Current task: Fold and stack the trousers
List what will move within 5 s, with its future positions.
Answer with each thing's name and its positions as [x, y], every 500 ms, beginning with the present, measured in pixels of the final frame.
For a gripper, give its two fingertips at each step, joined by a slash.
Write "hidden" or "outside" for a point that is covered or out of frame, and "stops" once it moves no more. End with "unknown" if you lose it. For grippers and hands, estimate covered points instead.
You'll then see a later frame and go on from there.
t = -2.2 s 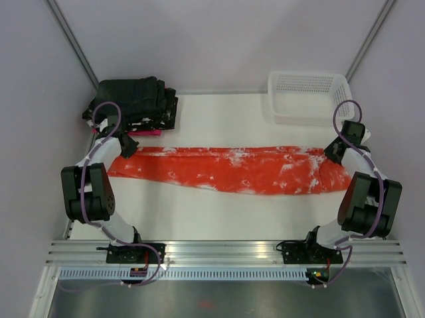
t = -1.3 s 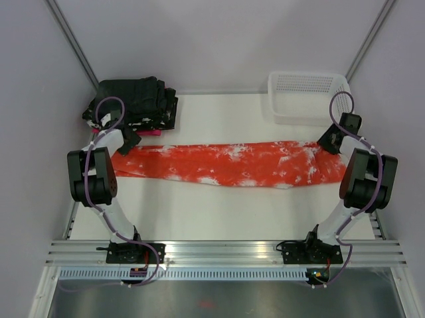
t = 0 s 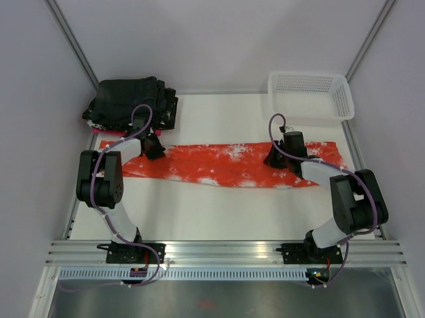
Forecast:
robot's left gripper: [164, 155]/[164, 155] [167, 149]/[167, 149] [156, 149]/[167, 143] [100, 171]/[110, 156] [104, 171]/[108, 163] [104, 166]/[107, 159] [107, 163]/[107, 163] [98, 160]/[98, 160] [92, 174]/[104, 157] [100, 158]/[115, 147] [99, 163]/[117, 155]
robot's right gripper: [264, 161]/[266, 161] [256, 152]/[257, 152] [255, 147]/[256, 148] [255, 148]/[258, 148] [259, 154]/[262, 154] [262, 156]/[265, 156] [263, 156]/[267, 156] [264, 156]/[267, 156] [264, 159]/[268, 160] [269, 158]/[276, 159] [272, 153]/[281, 155]

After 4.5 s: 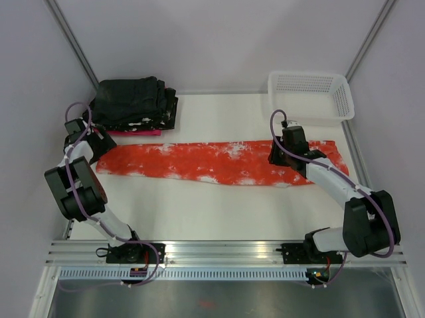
red tie-dye trousers: [231, 162] [231, 162] [231, 162] [231, 162] [234, 162] [247, 162] [258, 162] [262, 162] stops
robot's left gripper: [99, 157]/[114, 146] [100, 163]/[117, 156] [99, 163]/[115, 157] [110, 157]/[110, 157] [106, 144]/[106, 144] [169, 134]/[169, 134] [215, 137]/[215, 137] [241, 143]/[241, 143] [250, 151]/[252, 151] [227, 147]/[248, 143] [181, 166]/[185, 164]
robot's right gripper: [269, 158]/[276, 159] [271, 153]/[281, 155] [272, 149]/[281, 151] [285, 149]/[296, 153] [274, 159]/[284, 163] [248, 166]/[257, 168] [288, 143]/[298, 149] [304, 147]/[315, 154] [307, 152]/[318, 157] [290, 148]/[300, 152] [259, 161]/[259, 161]

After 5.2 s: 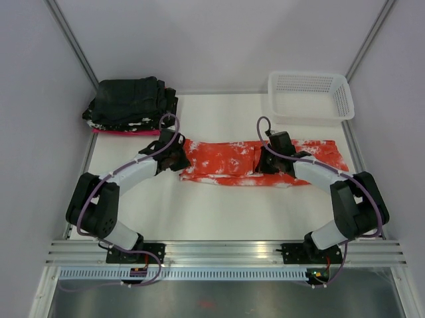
red tie-dye trousers: [263, 163] [263, 164] [260, 165] [254, 166] [253, 167] [252, 167] [252, 167] [240, 164] [224, 160] [212, 156] [212, 156]
robot's left gripper: [190, 165]/[190, 165] [190, 172]/[190, 172] [182, 174]/[182, 174] [167, 178]/[167, 178] [157, 179]/[165, 176] [161, 167]/[175, 162] [170, 166]/[176, 163] [165, 160]/[165, 160] [156, 146]/[156, 146] [143, 135]/[143, 135] [140, 132]/[140, 132]
robot's right gripper: [256, 170]/[256, 170] [257, 176]/[257, 176] [259, 171]/[259, 171] [257, 176]/[257, 176] [245, 184]/[245, 184] [247, 163]/[255, 163] [244, 159]/[253, 159] [242, 168]/[249, 168] [220, 173]/[225, 172] [207, 173]/[211, 172] [217, 164]/[221, 163]

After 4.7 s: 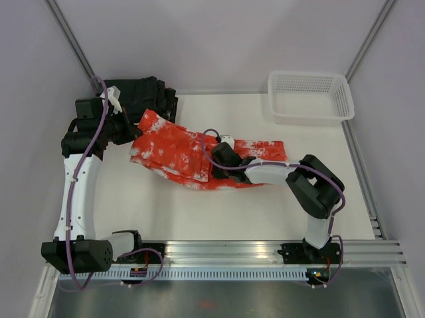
red tie-dye trousers: [207, 155] [217, 157] [233, 161] [243, 163] [247, 164] [251, 164] stops
robot's left gripper: [141, 132]/[141, 132] [152, 129]/[152, 129] [210, 128]/[210, 128] [264, 145]/[264, 145] [276, 151]/[276, 151] [284, 153]/[284, 153] [270, 153]/[286, 149] [216, 145]/[221, 143] [228, 161]/[228, 161] [229, 165]/[229, 165] [235, 179]/[235, 179]
robot's right gripper: [213, 172]/[216, 172] [228, 149]/[233, 149] [310, 135]/[315, 138] [313, 134]/[322, 139] [308, 134]/[318, 139] [309, 138]/[319, 143] [310, 139]/[320, 145] [285, 144]/[291, 146] [267, 153]/[267, 153] [278, 178]/[278, 178] [281, 188]/[281, 188]

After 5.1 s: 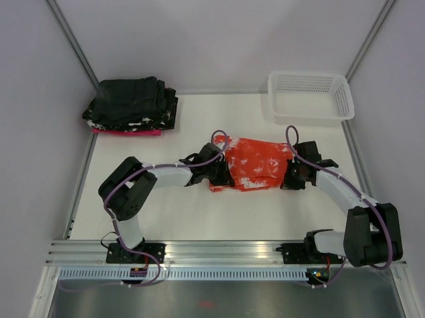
robot's left gripper: [234, 184]/[234, 184] [232, 185]/[232, 185] [237, 167]/[237, 167] [236, 177]/[236, 177] [231, 186]/[231, 186] [231, 176]/[231, 176] [236, 174]/[236, 174] [231, 184]/[231, 184] [211, 169]/[225, 170] [199, 169]/[215, 168] [207, 168]/[220, 166]
robot's right gripper: [281, 187]/[281, 187] [272, 156]/[272, 156] [270, 185]/[270, 185] [269, 176]/[269, 176] [268, 163]/[268, 163] [272, 170]/[272, 170] [276, 182]/[276, 182] [278, 182]/[278, 182] [279, 161]/[293, 163] [280, 159]/[300, 163] [275, 164]/[290, 168]

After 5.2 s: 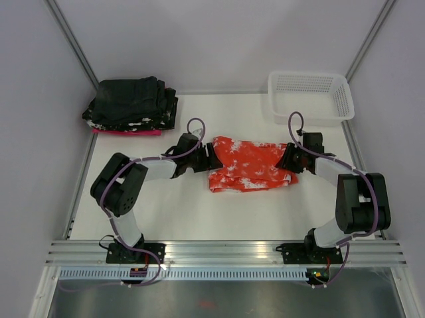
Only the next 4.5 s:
red tie-dye trousers: [252, 166] [230, 147] [178, 99] [143, 84] [135, 92] [133, 93] [131, 93] [132, 94] stops
robot's left gripper: [211, 168]/[222, 166] [211, 159]/[211, 159] [158, 94]/[158, 94] [107, 86]/[107, 86] [101, 93]/[101, 93] [99, 97]/[99, 97] [94, 98]/[97, 93] [83, 78]/[101, 67] [143, 62]/[158, 58] [166, 90]/[167, 90]
robot's right gripper: [277, 166]/[282, 168] [272, 167]/[272, 168] [227, 97]/[227, 97] [173, 86]/[174, 86] [164, 93]/[164, 93] [165, 93]/[171, 94] [173, 86]/[181, 88] [184, 93]/[199, 93] [243, 97]/[262, 98] [261, 107]/[282, 111]

